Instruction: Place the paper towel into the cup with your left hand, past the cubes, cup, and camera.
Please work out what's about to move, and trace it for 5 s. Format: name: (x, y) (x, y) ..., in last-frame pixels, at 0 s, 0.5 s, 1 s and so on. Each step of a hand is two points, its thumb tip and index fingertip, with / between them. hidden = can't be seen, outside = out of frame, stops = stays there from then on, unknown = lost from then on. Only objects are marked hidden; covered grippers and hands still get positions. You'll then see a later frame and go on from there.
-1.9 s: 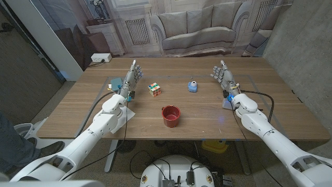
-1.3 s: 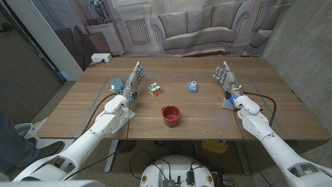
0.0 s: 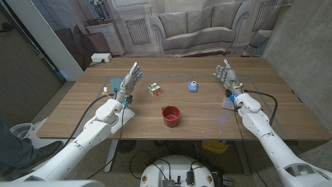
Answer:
left robot hand: (136, 63)/(140, 67) (130, 66)/(134, 69) (125, 68)/(130, 70) (120, 71)/(125, 72) (118, 75)/(121, 75) (115, 79)/(116, 78) (112, 82)/(111, 81) (110, 86)/(107, 83) (110, 89)/(104, 85) (112, 92)/(103, 87) (115, 94)/(104, 88)
right robot hand: (225, 60)/(218, 66) (223, 60)/(216, 66) (222, 61)/(214, 67) (222, 63)/(215, 68) (222, 63)/(215, 69) (222, 65)/(215, 70) (222, 66)/(216, 72) (223, 67)/(216, 73) (223, 68)/(217, 74) stops

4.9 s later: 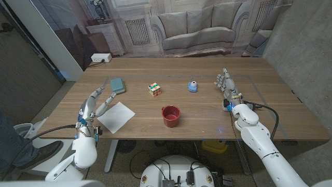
left robot hand: (115, 94)/(104, 88) (117, 96)/(104, 89) (118, 98)/(106, 92) (120, 99)/(108, 94) (121, 101)/(109, 95) (123, 105)/(111, 96) (126, 107)/(113, 99) (128, 109)/(115, 101) (129, 112)/(116, 104) (130, 114)/(117, 106) (131, 116)/(119, 108)

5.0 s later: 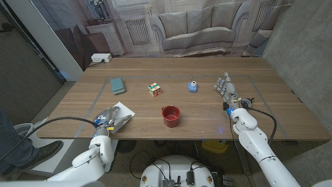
white paper towel: (116, 117) (116, 116) (115, 114) (115, 112) (114, 112) (114, 112) (114, 110) (113, 107) (112, 103) (110, 99) (107, 95)
left robot hand: (131, 116)/(119, 108) (130, 115)/(119, 109) (125, 113)/(118, 106) (122, 111)/(117, 106) (120, 109)/(116, 106) (119, 109)/(115, 106) (118, 106)/(115, 103) (118, 104)/(115, 100) (117, 99)/(114, 96) (114, 95)/(111, 92) (110, 91)/(107, 88)
right robot hand: (226, 73)/(219, 79) (226, 73)/(219, 79) (225, 72)/(218, 77) (225, 70)/(218, 76) (224, 69)/(217, 74) (224, 68)/(217, 73) stops

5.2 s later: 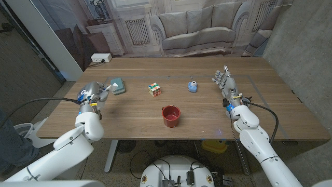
white paper towel: (106, 93) (109, 90) (112, 87) (117, 84) (122, 83) (128, 82) (134, 81) (141, 81) (145, 82) (150, 83) (155, 86)
left robot hand: (108, 90)/(106, 86) (111, 87)/(109, 83) (114, 84)/(113, 81) (119, 81)/(118, 78) (124, 80)/(123, 77) (130, 80)/(129, 76) (136, 79)/(135, 76) (142, 79)/(143, 76) (146, 80)/(148, 77) (149, 82)/(153, 79) (154, 85)/(157, 82)

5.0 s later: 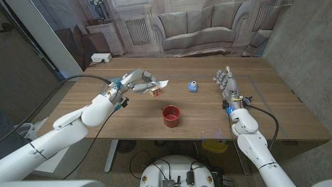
white paper towel: (155, 86) (159, 89) (162, 93) (165, 97) (169, 100) (171, 104) (172, 106) stops
left robot hand: (154, 85)/(157, 82) (158, 88)/(161, 85) (160, 91)/(164, 89) (163, 95)/(167, 92) (167, 99)/(171, 96) (170, 102)/(173, 99) (171, 104)/(175, 102) stops
right robot hand: (228, 66)/(219, 71) (229, 66)/(220, 70) (230, 66)/(221, 70) (230, 66)/(221, 70) (231, 67)/(222, 71) (232, 68)/(223, 72) (232, 68)/(223, 72) (233, 69)/(224, 73) stops

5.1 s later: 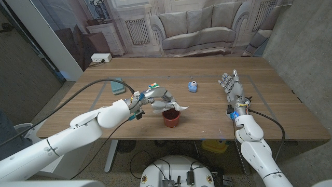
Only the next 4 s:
white paper towel: (172, 108) (173, 108) (173, 109) (171, 109) (173, 109) (178, 108) (181, 106) (185, 103) (188, 101)
right robot hand: (234, 71)/(225, 74) (237, 72)/(227, 75) (238, 73)/(228, 76) (238, 73)/(228, 76) (238, 73)/(228, 76) (240, 73)/(229, 76) (241, 74)/(231, 77) stops

